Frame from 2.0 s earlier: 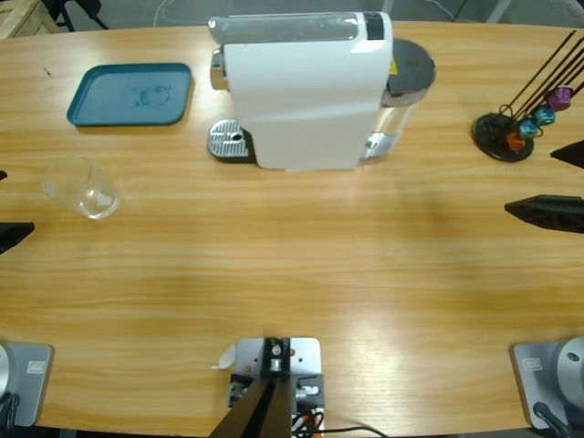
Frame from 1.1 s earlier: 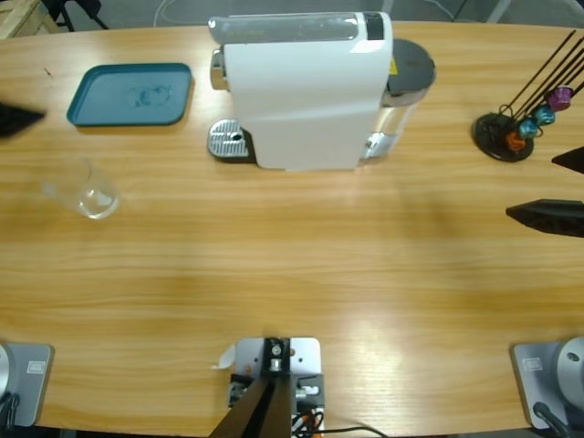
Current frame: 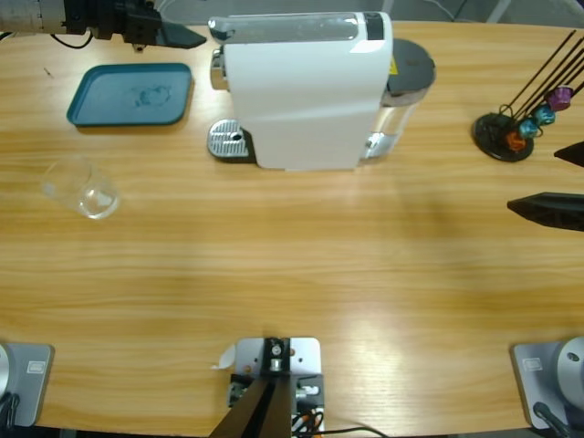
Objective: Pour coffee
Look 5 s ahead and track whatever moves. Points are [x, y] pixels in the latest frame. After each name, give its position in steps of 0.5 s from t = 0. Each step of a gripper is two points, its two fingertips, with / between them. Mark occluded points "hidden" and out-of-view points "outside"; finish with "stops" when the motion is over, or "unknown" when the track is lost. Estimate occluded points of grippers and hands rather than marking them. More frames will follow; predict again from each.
silver coffee machine lid lever: [283, 28] [283, 28] [284, 27] [351, 9] stops
purple coffee capsule: [559, 98] [559, 98] [559, 98] [559, 98] [559, 98] [559, 98] [560, 98] [562, 97] [565, 91] [525, 80] [455, 66]
robot's left gripper: [183, 23]/outside [190, 21]/[190, 21] [193, 11]/[193, 11] outside [110, 41]/[157, 99] [78, 115]/[125, 157] [79, 113]/[127, 150] [85, 116]/[134, 151] [94, 123]/[140, 156] [101, 123]/[147, 155] [81, 97]/[130, 129]
robot's right gripper: [536, 199]/[579, 154] [536, 197]/[580, 152] [536, 197]/[579, 152] [536, 197]/[580, 152] outside [554, 113]/outside [554, 113]/[575, 116] [570, 110]/[570, 110] [566, 108]/[566, 108] outside [558, 35]/[558, 35]

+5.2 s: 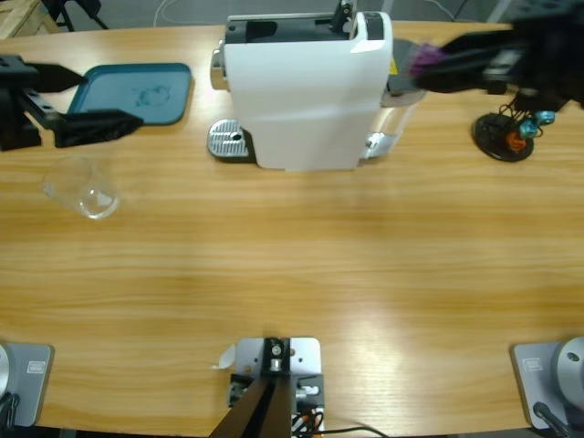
silver coffee machine lid lever: [351, 9] [351, 9] [351, 9] [351, 9] [351, 9] [351, 9] [351, 9] [351, 9] hidden [349, 9] [315, 11]
purple coffee capsule: [427, 61] [264, 21] [249, 13] [254, 13] [250, 14] [253, 24] [255, 26] hidden hidden hidden hidden
robot's left gripper: [58, 71]/[108, 112] [36, 56]/[88, 102] [38, 67]/[89, 113] [36, 71]/[87, 117] [35, 73]/[85, 117] [36, 77]/[86, 121] [36, 78]/[86, 122] [30, 84]/[80, 123] outside/[39, 132] outside/[40, 141] outside/[32, 144]
robot's right gripper: [442, 63]/[442, 63] outside [266, 18]/[266, 18] [272, 9]/[272, 9] [266, 9]/[266, 9] [268, 30]/[273, 19] [267, 34]/outside [253, 40]/[253, 40] outside outside outside

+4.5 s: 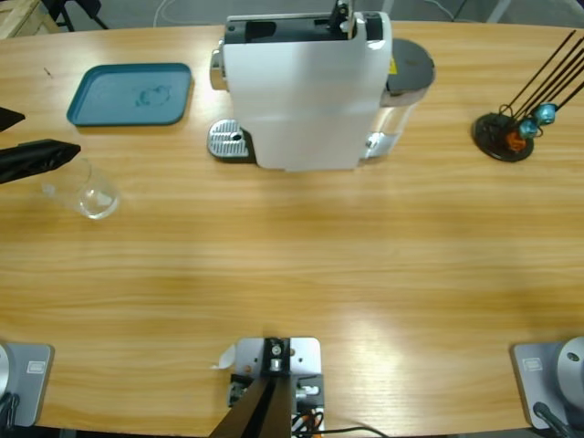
silver coffee machine lid lever: [349, 9] [315, 11] [282, 14] [280, 24] [282, 29] stops
clear glass cup: [81, 188] [81, 188] [81, 188] [81, 188] [81, 188] [81, 188] [81, 188] [81, 188] [85, 187] [88, 186] [99, 152]
robot's left gripper: outside/[40, 141] outside/[32, 144] outside/[28, 146] outside/[30, 151] outside/[31, 153] outside/[4, 126] outside/[46, 170] [24, 185]/[81, 182] [45, 184]/[105, 187] [80, 180]/[80, 180] [75, 131]/[75, 131]
robot's right gripper: outside outside [265, 6]/[265, 6] [245, 22]/[245, 22] [206, 29]/[284, 40] [275, 62]/[352, 8] [365, 147]/[427, 95] [361, 163]/[421, 116] [358, 172]/[417, 126] [365, 184]/[422, 137] [394, 197]/[444, 137]

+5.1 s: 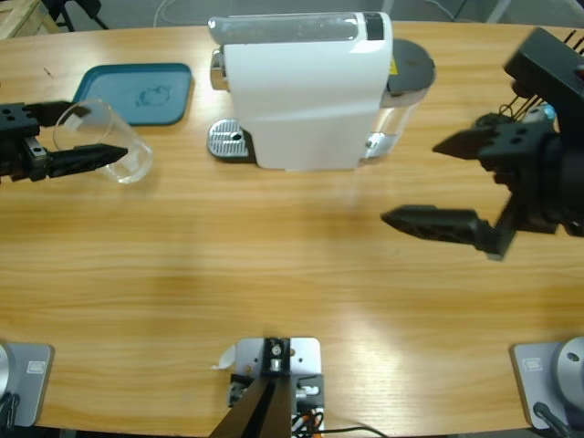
clear glass cup: [102, 141] [162, 113] [193, 117] [212, 120] [215, 121] [218, 121] [198, 106] [223, 96] hidden hidden hidden
robot's left gripper: [79, 122]/[79, 122] [143, 98]/[143, 98] [194, 114]/[194, 114] [202, 101]/[202, 101] [212, 104]/[212, 106] [201, 78]/[212, 126] [126, 65]/[147, 122] [101, 67]/[132, 112] [134, 25]/[166, 2] [98, 84]/[134, 104] [76, 88]/[110, 136]
robot's right gripper: [410, 209]/[457, 147] [440, 217]/[487, 159] [441, 204]/[490, 152] [435, 207]/[483, 155] [426, 208]/[474, 157] [423, 206]/[470, 156] [448, 98]/[500, 80] [439, 129]/[489, 109] [453, 147]/[504, 126] [472, 158]/[522, 137] [509, 173]/[538, 157]

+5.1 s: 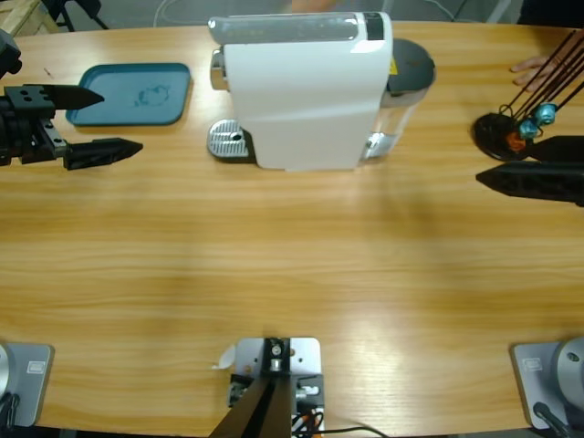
robot's left gripper: [76, 90]/[110, 138] [77, 95]/[111, 142] [78, 96]/[111, 144] [77, 100]/[111, 147] [78, 100]/[111, 148] [78, 101]/[112, 148] [80, 104]/[113, 150] [83, 109]/[116, 154] [85, 111]/[117, 157] [85, 110]/[117, 156] [86, 116]/[118, 160]
robot's right gripper: [521, 163]/[528, 159] [518, 140]/[518, 140] outside outside outside [388, 0]/[388, 0] [358, 12]/[418, 5] outside outside outside [447, 92]/[503, 72]

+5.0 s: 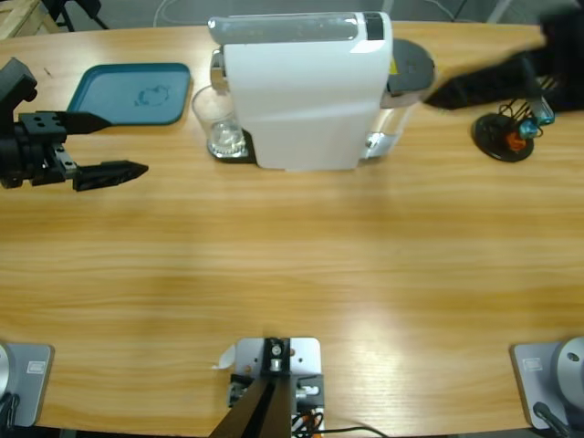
robot's left gripper: [86, 116]/[118, 160] [88, 128]/[118, 174] [81, 131]/[111, 180] [81, 137]/[110, 188] [86, 141]/[113, 194] stops
robot's right gripper: [447, 92]/[503, 72] [459, 179]/[505, 141] [455, 172]/[504, 134] [451, 213]/[489, 167] [451, 211]/[489, 167] [451, 211]/[489, 167] [451, 211]/[489, 167] [450, 212]/[488, 168] stops

